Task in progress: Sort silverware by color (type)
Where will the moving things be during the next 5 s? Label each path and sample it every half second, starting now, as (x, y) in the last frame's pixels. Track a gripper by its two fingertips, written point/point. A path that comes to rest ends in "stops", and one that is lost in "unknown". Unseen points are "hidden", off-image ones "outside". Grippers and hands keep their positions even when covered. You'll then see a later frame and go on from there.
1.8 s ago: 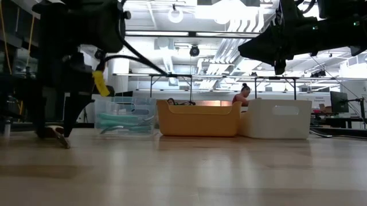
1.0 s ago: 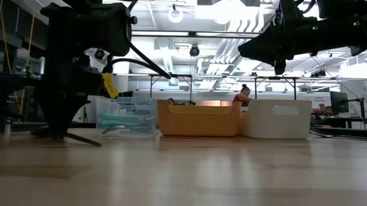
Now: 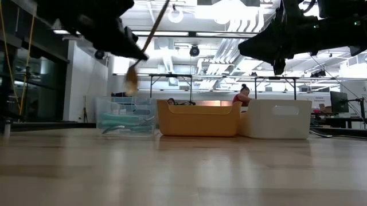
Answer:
copper serving spoon: (144, 50) (166, 43) (179, 51) (179, 49) (182, 49) (201, 47) (236, 43) (221, 34) (209, 56) (206, 93) hidden
robot's left gripper: (146, 61)/(145, 61) (172, 55)/(172, 55) (184, 61)/(184, 61) (185, 60)/(185, 60) (184, 61)/(184, 61) (163, 48)/(163, 45) (136, 31)/(135, 26) stops
robot's right gripper: (238, 47)/(238, 51) (234, 47)/(234, 51) (196, 44)/(198, 50) (170, 41)/(174, 49) (172, 43)/(172, 44) (195, 41)/(196, 41) (229, 38)/(229, 38) (222, 37)/(222, 37) (196, 48)/(196, 48) (202, 100)/(203, 100) (207, 107)/(208, 106)

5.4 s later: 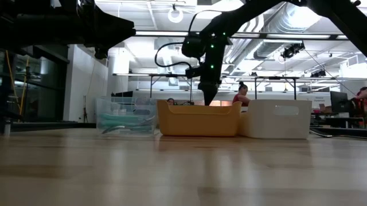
robot's left gripper: (136, 31)/(135, 26) (136, 32)/(135, 26) (136, 33)/(135, 28) (136, 34)/(135, 29) (136, 35)/(135, 29) (143, 29)/(138, 22) (4, 11)/outside outside outside outside outside
robot's right gripper: (207, 106)/(208, 103) (222, 84)/(224, 84) (224, 41)/(223, 46) (228, 47)/(227, 53) (227, 46)/(227, 52) (227, 46)/(227, 52) (227, 46)/(227, 53) (228, 50)/(228, 57) stops

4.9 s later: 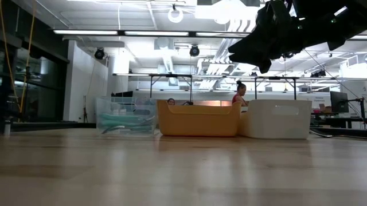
silver serving spoon: hidden hidden hidden (157, 48) (161, 43) (162, 40) (167, 39) (174, 37) (180, 35) (188, 40) (196, 44)
robot's left gripper: outside (23, 95)/(23, 95) (156, 16)/(156, 16) (157, 50)/(157, 50) (165, 40)/(165, 40) (165, 40)/(165, 40) (165, 39)/(165, 39) (166, 31)/(166, 31) (180, 32)/(180, 32) (185, 32)/(185, 32) (185, 39)/(185, 37)
robot's right gripper: (228, 51)/(228, 58) (229, 51)/(228, 59) (228, 51)/(228, 59) (228, 48)/(227, 55) (226, 50)/(226, 57) (226, 52)/(226, 59) (226, 52)/(226, 58) (209, 48)/(209, 55) (179, 49)/(179, 56) (180, 51)/(179, 57) (184, 59)/(184, 60)

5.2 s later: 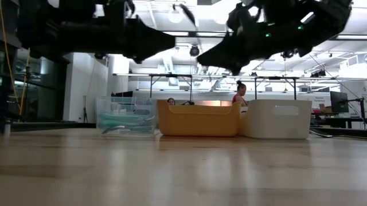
silver serving spoon: (200, 45) (207, 63) (198, 91) (198, 106) (194, 115) stops
robot's left gripper: (177, 44)/(178, 41) (131, 20)/(130, 14) outside outside (119, 2)/outside (119, 4)/outside (120, 7)/outside stops
robot's right gripper: (196, 61)/(197, 62) (202, 61)/(202, 62) (207, 102)/(208, 102) (210, 112)/(211, 111) (224, 87)/(225, 86) (260, 61)/(262, 66) (270, 54)/(270, 64) outside outside outside outside

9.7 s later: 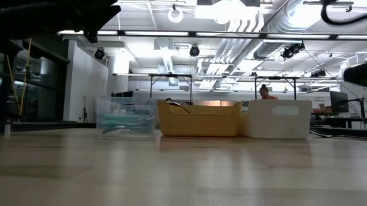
dark metal serving spoon: (362, 75) (307, 49) (256, 48) (241, 46) stops
robot's right gripper: outside (300, 52)/(300, 52) (252, 50)/(252, 50) (237, 50)/(237, 50) stops

